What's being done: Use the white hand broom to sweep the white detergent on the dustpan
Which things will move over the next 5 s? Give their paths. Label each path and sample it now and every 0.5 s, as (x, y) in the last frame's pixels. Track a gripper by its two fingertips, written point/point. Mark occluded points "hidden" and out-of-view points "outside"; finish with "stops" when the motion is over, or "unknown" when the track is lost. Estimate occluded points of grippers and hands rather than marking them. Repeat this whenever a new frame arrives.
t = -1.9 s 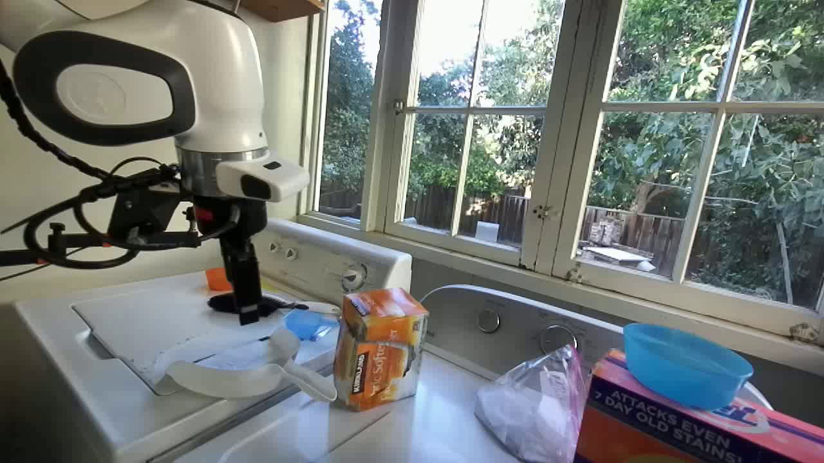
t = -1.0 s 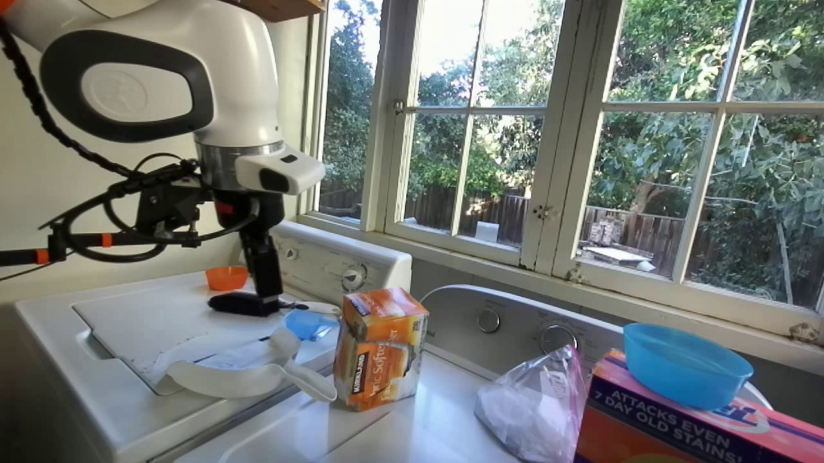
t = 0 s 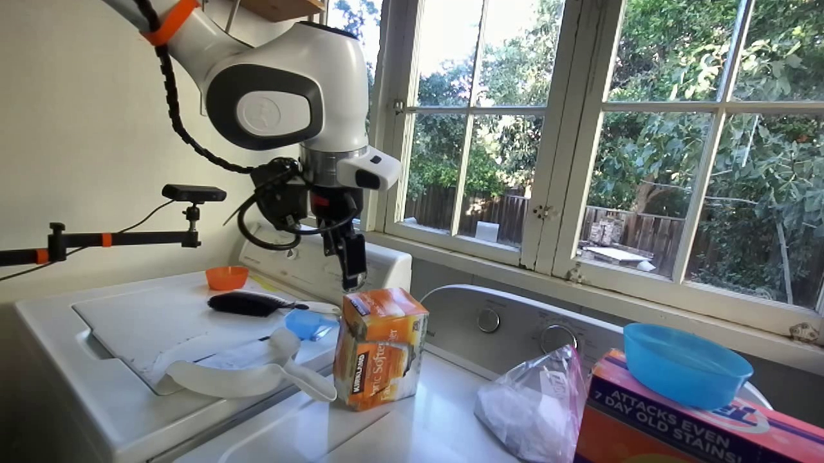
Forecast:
gripper: (350, 289)/(332, 258) (351, 289)/(332, 258) (308, 278)/(294, 252) (319, 286)/(319, 260) (321, 284)/(321, 259) (314, 284)/(313, 260) (301, 297)/(296, 275) (312, 305)/(303, 284) (318, 309)/(309, 289) (318, 314)/(308, 297) (316, 310)/(312, 304)

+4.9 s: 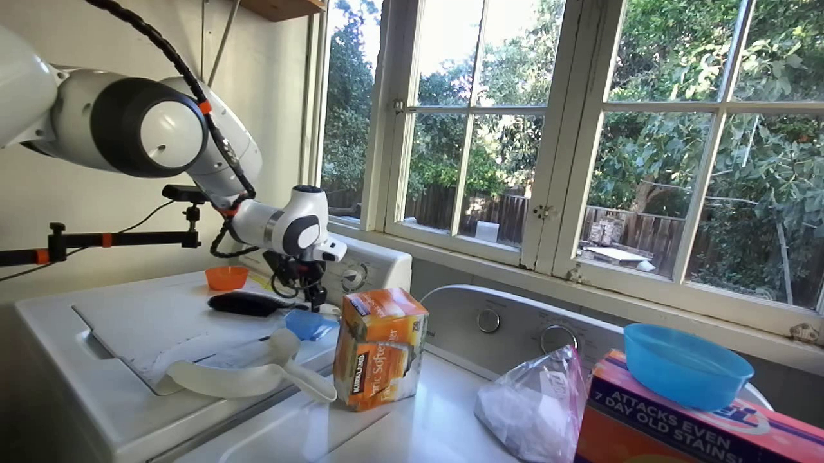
gripper: (317, 312)/(311, 304) (316, 310)/(313, 305) (317, 299)/(314, 294) (332, 263)/(331, 257) (327, 257)/(327, 251) (316, 268)/(315, 248) (307, 287)/(307, 264) (302, 300)/(297, 280) (303, 307)/(294, 288) (306, 311)/(298, 297) (303, 309)/(299, 303)

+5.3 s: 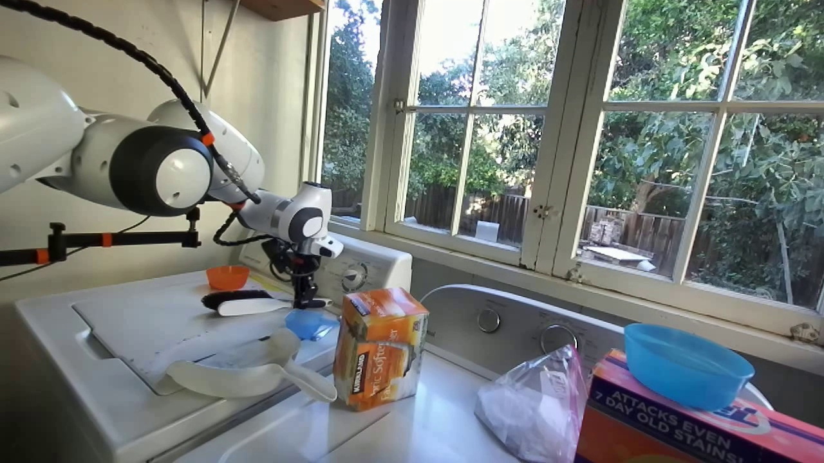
white hand broom with black bristles: (260, 304) (274, 275) (288, 247) (255, 258) (254, 286) (249, 288) (242, 290) (215, 287) (210, 296) (208, 295) (196, 296)
gripper: (303, 309)/(299, 304) (316, 283)/(312, 278) (325, 265)/(321, 261) (306, 273)/(302, 270) (308, 266)/(303, 265) (302, 269)/(296, 269) (297, 268)/(292, 268) (271, 269)/(266, 268) (266, 282)/(262, 280) (266, 281)/(261, 280) (260, 282)/(254, 281)

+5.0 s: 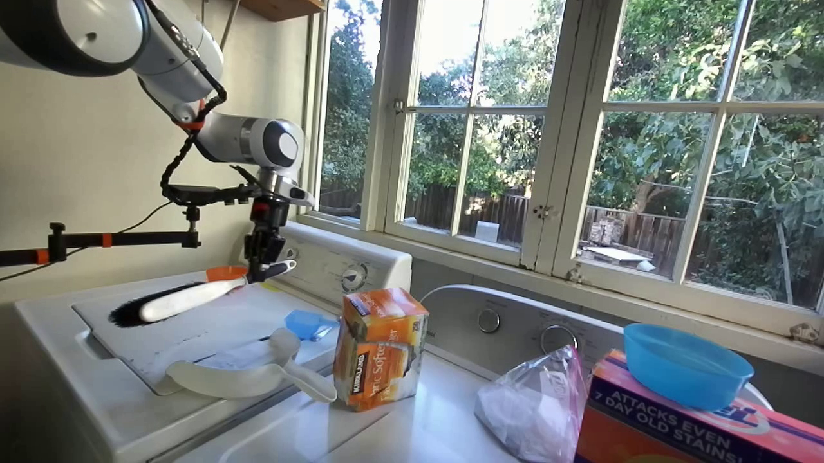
white hand broom with black bristles: (196, 296) (188, 296) (174, 311) (178, 321) (167, 331) (175, 338) (183, 342) (193, 343) (197, 341) (200, 339) (209, 335)
gripper: (260, 282)/(254, 281) (256, 282)/(250, 280) (243, 298)/(238, 297) (246, 304)/(243, 306) (235, 308)/(234, 311) (237, 313)/(237, 316) (242, 318)/(243, 321) (249, 323)/(251, 326) (246, 318)/(248, 322) (246, 321)/(249, 325) (251, 322)/(256, 326)

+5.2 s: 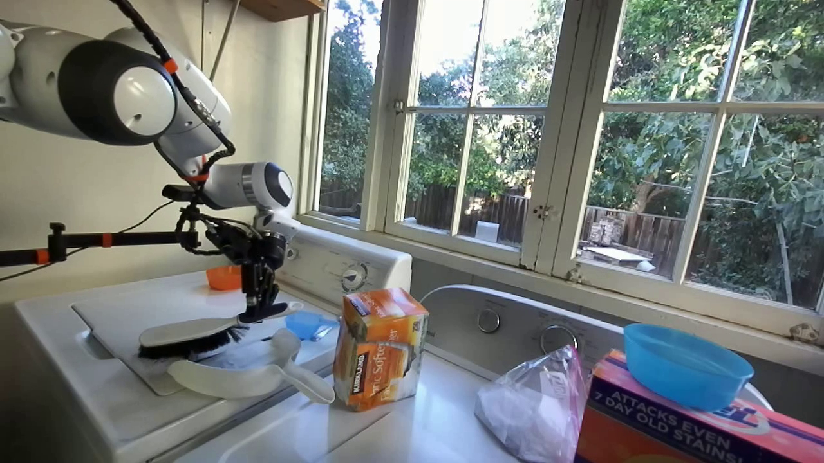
white hand broom with black bristles: (214, 332) (215, 326) (209, 311) (197, 319) (186, 326) (183, 335) (189, 341) (204, 338) (217, 329) (220, 322) (229, 311)
gripper: (253, 319)/(258, 323) (251, 313)/(258, 317) (245, 293)/(251, 297) (240, 281)/(246, 286) (234, 301)/(238, 307) (234, 320)/(238, 326) (239, 323)/(242, 329) (248, 329)/(253, 333) (251, 330)/(256, 333) (255, 316)/(261, 320) (268, 290)/(273, 293)

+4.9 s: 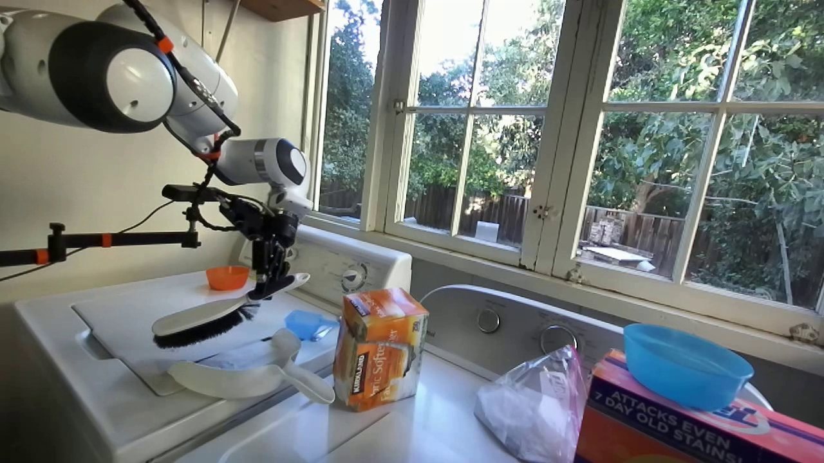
white hand broom with black bristles: (224, 313) (241, 305) (257, 298) (259, 295) (246, 288) (230, 295) (213, 302) (201, 309) (205, 319) (205, 324) (210, 329)
gripper: (262, 296)/(267, 300) (291, 287)/(294, 288) (296, 285)/(295, 283) (300, 285)/(299, 282) (285, 279)/(284, 275) (270, 293)/(269, 289) (249, 296)/(246, 294) (254, 299)/(251, 297) (257, 308)/(255, 306) (256, 310)/(254, 310) (264, 311)/(262, 313)

